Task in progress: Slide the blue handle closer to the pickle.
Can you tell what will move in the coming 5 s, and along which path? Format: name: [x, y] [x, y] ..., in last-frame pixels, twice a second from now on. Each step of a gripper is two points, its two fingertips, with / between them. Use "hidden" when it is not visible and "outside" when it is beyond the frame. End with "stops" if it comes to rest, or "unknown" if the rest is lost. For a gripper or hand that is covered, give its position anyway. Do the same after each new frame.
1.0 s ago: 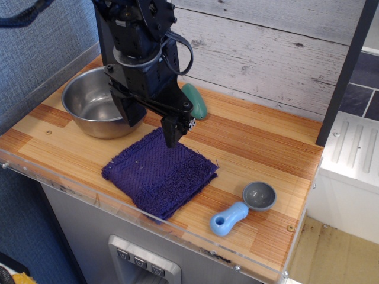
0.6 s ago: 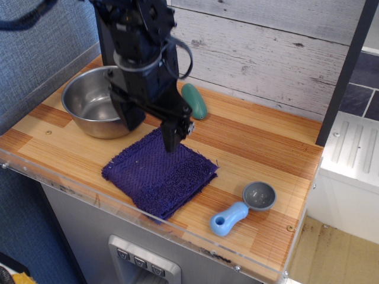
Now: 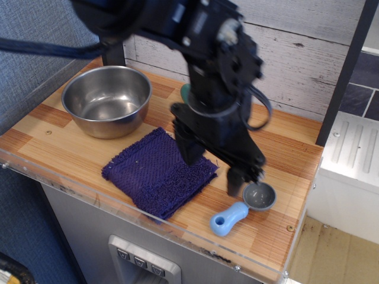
gray scoop with blue handle: [244, 208] [244, 208] [244, 208] [245, 193] [247, 169] [248, 145] [257, 137] [267, 134] [275, 132] stops
black robot gripper: [190, 164]/[233, 196] [203, 193]/[245, 226] [204, 209]/[238, 238] [210, 200]/[237, 223] [215, 180]/[241, 198] [220, 161]/[244, 174] [231, 153]/[253, 164] [242, 148]/[263, 159] [246, 147]/[272, 158] [236, 137]/[274, 155] [231, 125]/[274, 144]

